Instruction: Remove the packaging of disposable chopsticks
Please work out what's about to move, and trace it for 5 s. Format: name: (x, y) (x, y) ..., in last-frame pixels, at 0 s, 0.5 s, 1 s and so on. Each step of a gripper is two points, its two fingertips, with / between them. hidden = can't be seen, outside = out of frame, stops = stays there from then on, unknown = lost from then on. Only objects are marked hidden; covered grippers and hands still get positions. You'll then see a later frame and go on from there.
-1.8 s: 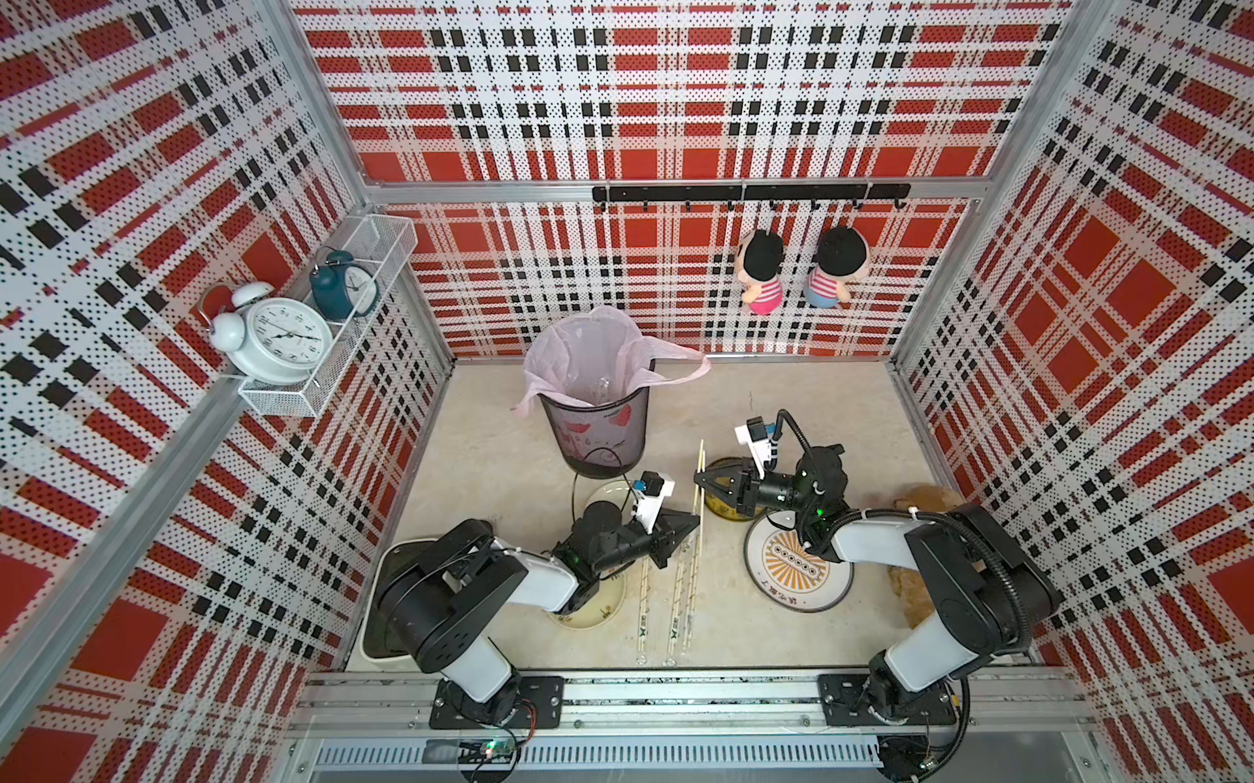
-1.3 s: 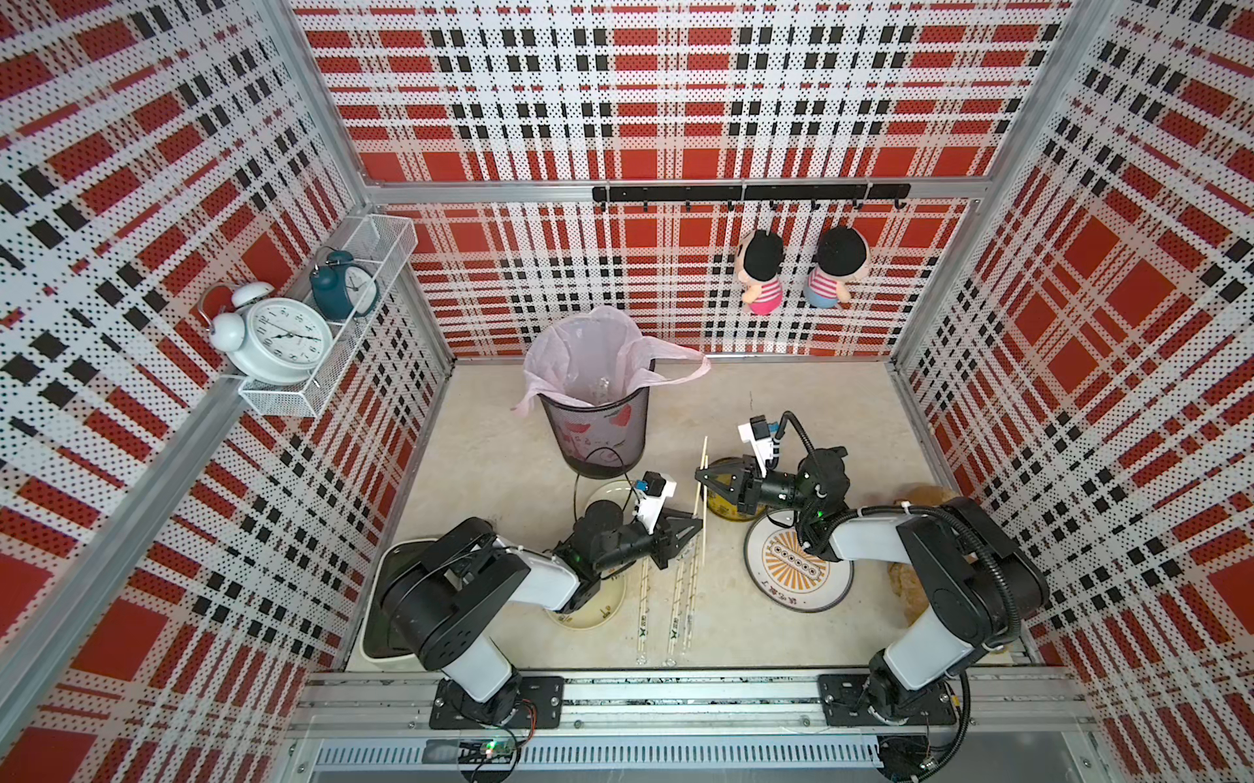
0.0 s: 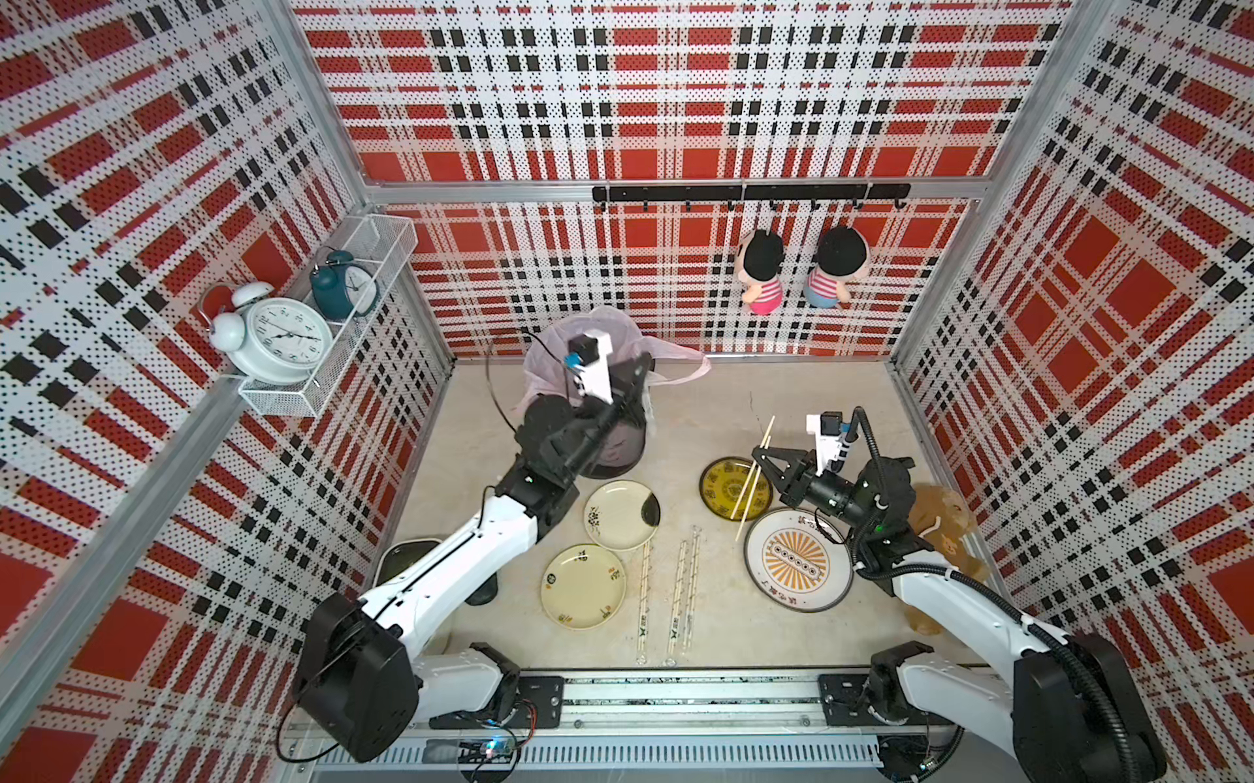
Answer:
bare wooden chopstick: (754, 478) (756, 482) (758, 487) (758, 487) (758, 487) (758, 488) (761, 502) (786, 522) (801, 536) (813, 548) (823, 558)
bare wooden chopstick: (750, 470) (752, 474) (754, 479) (754, 480) (754, 480) (754, 481) (758, 496) (782, 518) (794, 534) (803, 548) (809, 560)
robot's left gripper: (651, 360)/(652, 360) (592, 312)/(594, 311) (561, 306)/(604, 300) (579, 318)/(590, 317) (571, 323)/(604, 320) (565, 337)/(616, 334) (658, 397)/(713, 411) (722, 485)/(765, 514) (764, 530)/(801, 564) (772, 537)/(808, 572) (775, 540)/(811, 575)
robot's right gripper: (755, 450)/(756, 449) (758, 461)/(759, 461) (758, 462)/(759, 461) (758, 463)/(759, 462) (757, 463)/(758, 462) (757, 463)/(758, 463) (758, 474)/(760, 474) (782, 499)/(783, 500) (801, 528)/(803, 528) stops

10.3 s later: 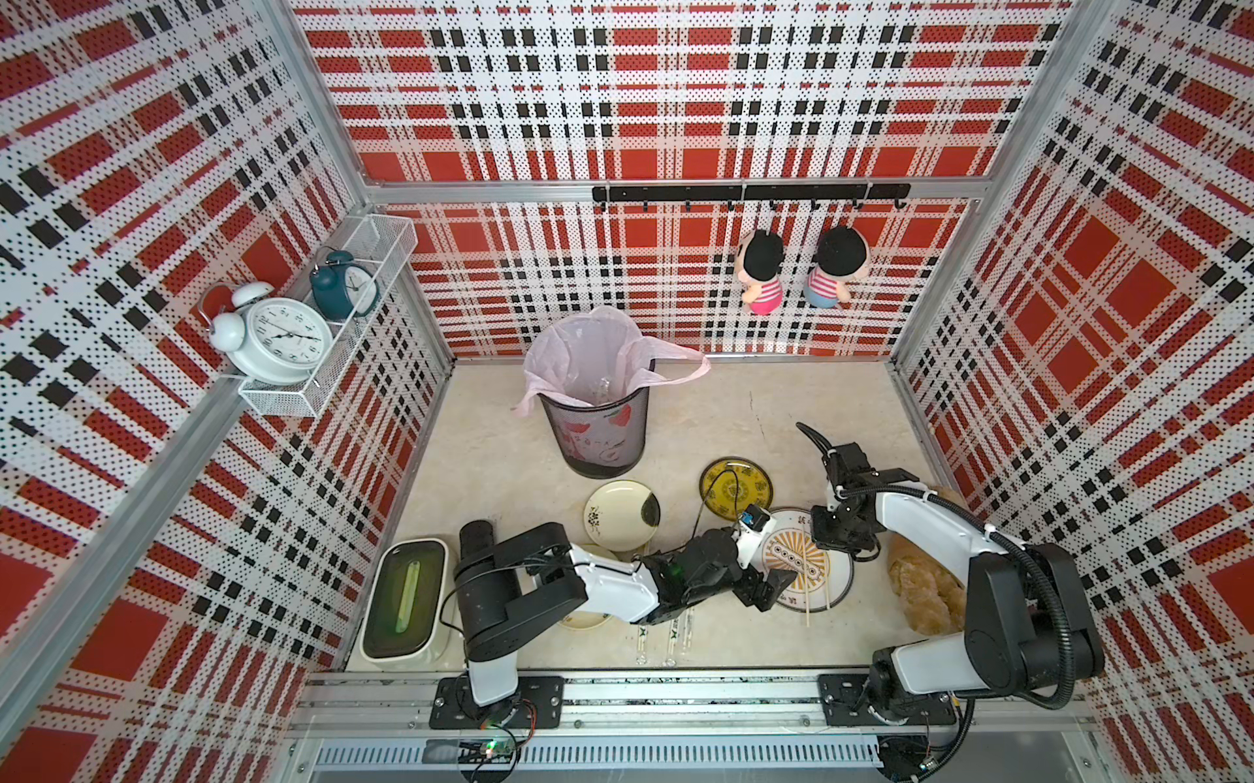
robot's right gripper: (819, 543)/(833, 546) (817, 523)/(837, 527) (795, 544)/(810, 547) (798, 553)/(808, 555) (800, 551)/(803, 552) (814, 534)/(816, 535) (840, 537)/(842, 538) stops

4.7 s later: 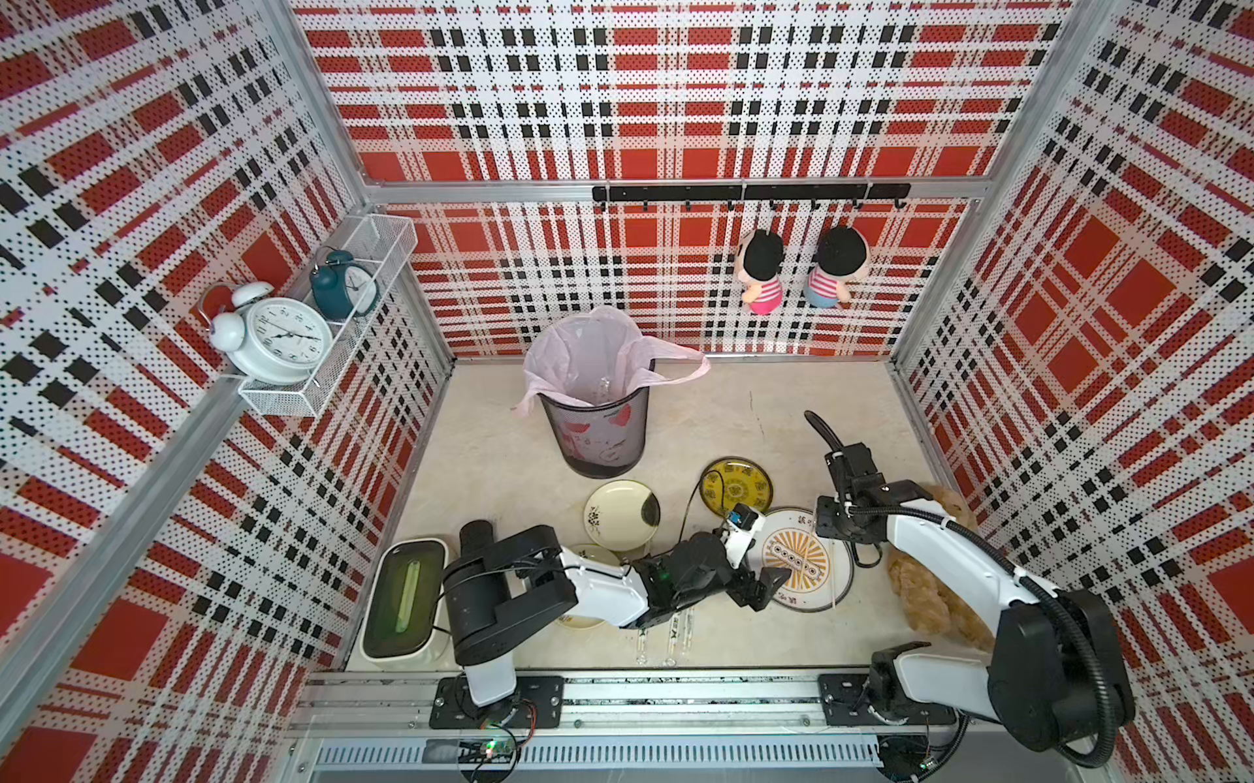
robot's right gripper: (824, 523)/(848, 527) (806, 519)/(825, 523) (795, 522)/(808, 525) (798, 519)/(800, 520) (834, 524)/(837, 525) (849, 542)/(852, 543) (844, 543)/(847, 544) (838, 540)/(844, 541) (829, 535)/(847, 539) (825, 542)/(846, 549) (826, 546)/(845, 551)

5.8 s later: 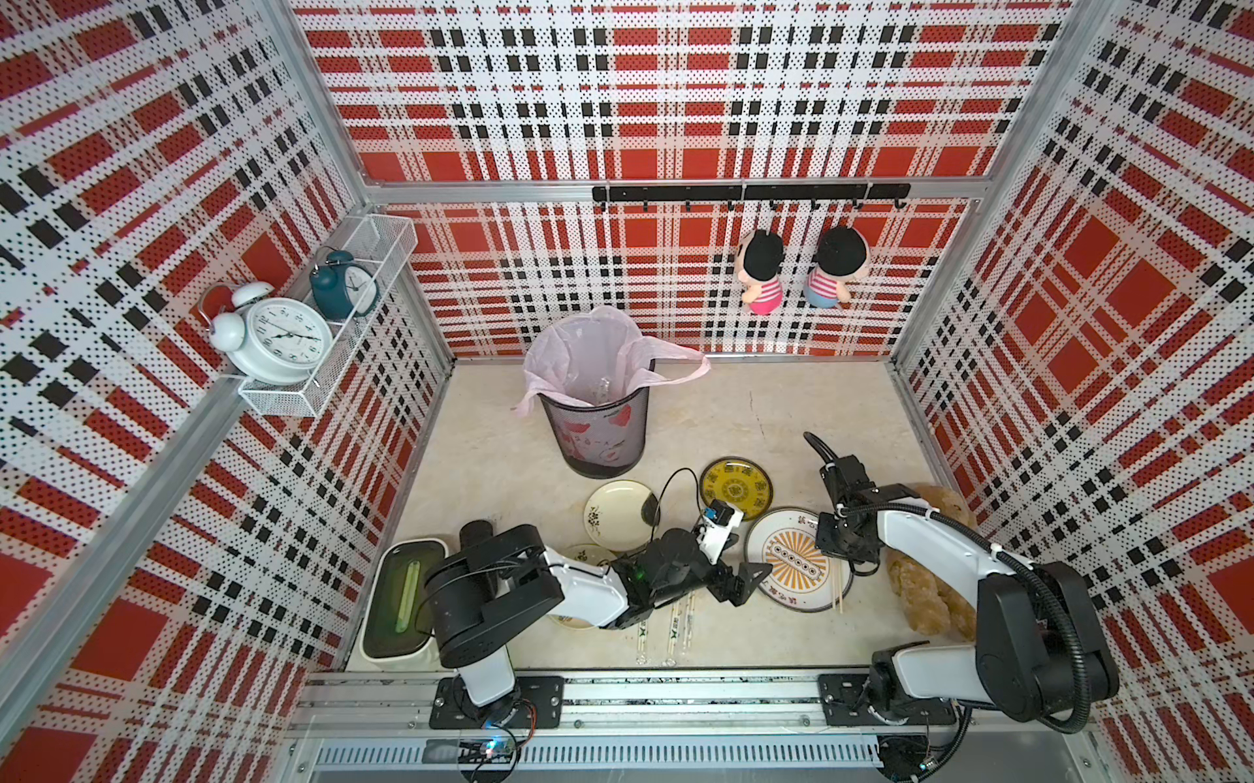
robot's left gripper: (739, 539)/(771, 569) (739, 539)/(771, 569) (733, 536)/(766, 566) (698, 492)/(736, 516) (654, 502)/(692, 517) (637, 524)/(677, 537) (637, 531)/(678, 544) stops
robot's right gripper: (830, 548)/(843, 552) (832, 549)/(841, 551) (823, 543)/(847, 549) (783, 497)/(831, 506) (703, 525)/(750, 516) (682, 559)/(708, 549) (684, 564)/(699, 559) (687, 547)/(697, 544) (688, 558)/(705, 552) stops

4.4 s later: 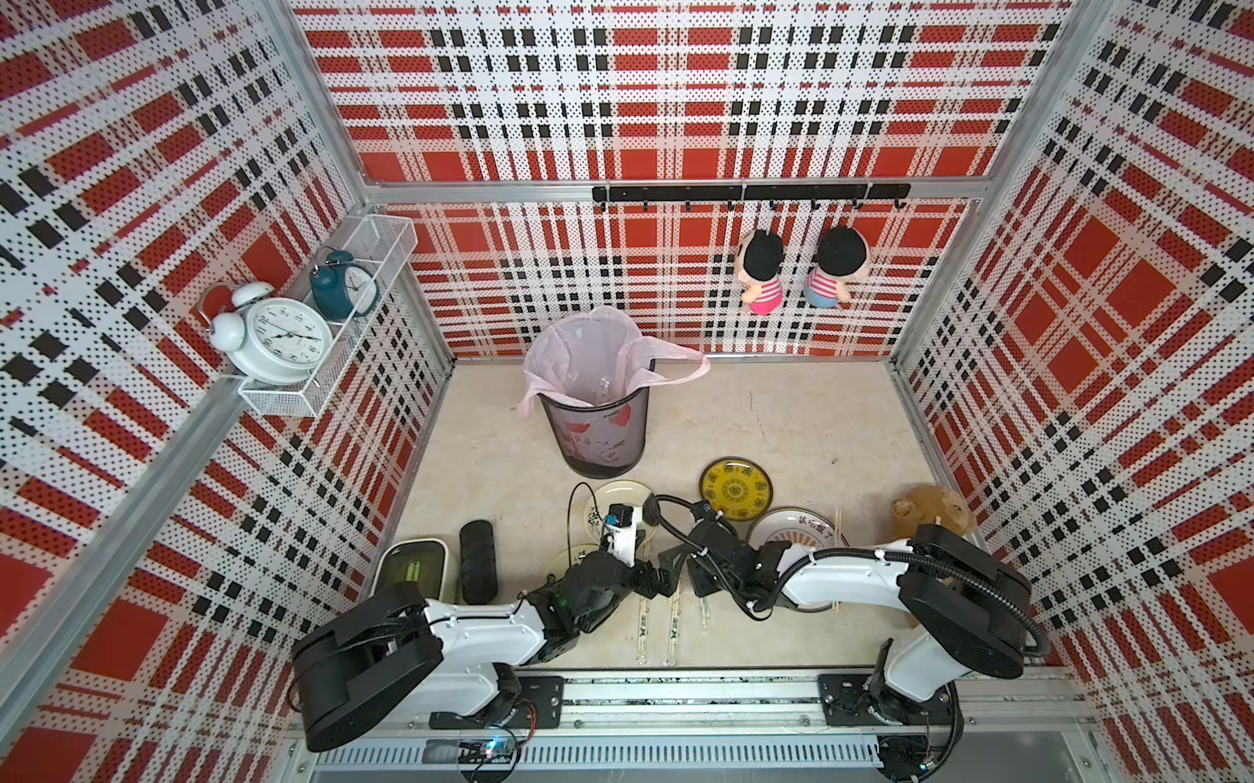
wrapped pair of chopsticks: (701, 577) (703, 572) (705, 570) (708, 569) (711, 568) (712, 567) (713, 560) (702, 536) (690, 521) (686, 523) (700, 586)
robot's left gripper: (646, 533)/(687, 548) (647, 534)/(687, 549) (647, 535)/(686, 550) (650, 528)/(686, 542) (652, 530)/(687, 546) (650, 530)/(686, 546) (654, 535)/(689, 550) (658, 526)/(692, 542) (670, 499)/(695, 516) (680, 497)/(692, 505) (686, 500)/(686, 501)
robot's right gripper: (692, 566)/(704, 562) (698, 563)/(702, 561) (698, 555)/(699, 554) (699, 556)/(710, 553) (703, 589)/(725, 581) (710, 585)/(718, 582) (716, 584)/(720, 582) (715, 564)/(717, 563) (705, 545)/(707, 544) (698, 549)/(699, 548) (691, 552)/(691, 551)

